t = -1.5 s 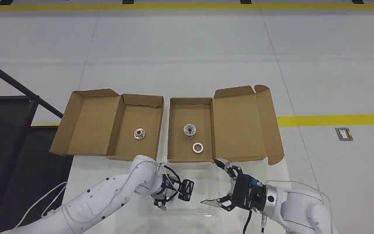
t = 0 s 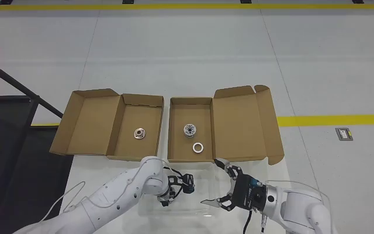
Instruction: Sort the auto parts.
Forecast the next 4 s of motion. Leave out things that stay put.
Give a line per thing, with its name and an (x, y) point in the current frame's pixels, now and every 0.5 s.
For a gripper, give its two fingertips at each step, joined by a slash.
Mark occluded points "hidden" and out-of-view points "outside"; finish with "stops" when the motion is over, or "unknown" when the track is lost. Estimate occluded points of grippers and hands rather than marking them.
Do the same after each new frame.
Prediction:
robot's left gripper: (170, 194)/(170, 206) (171, 196)/(171, 198) (166, 173)/(166, 175) (148, 161)/(148, 163) (134, 145)/(135, 146) (127, 140)/(128, 141) (128, 140)/(129, 141) (124, 134)/(134, 143) (131, 118)/(140, 127)

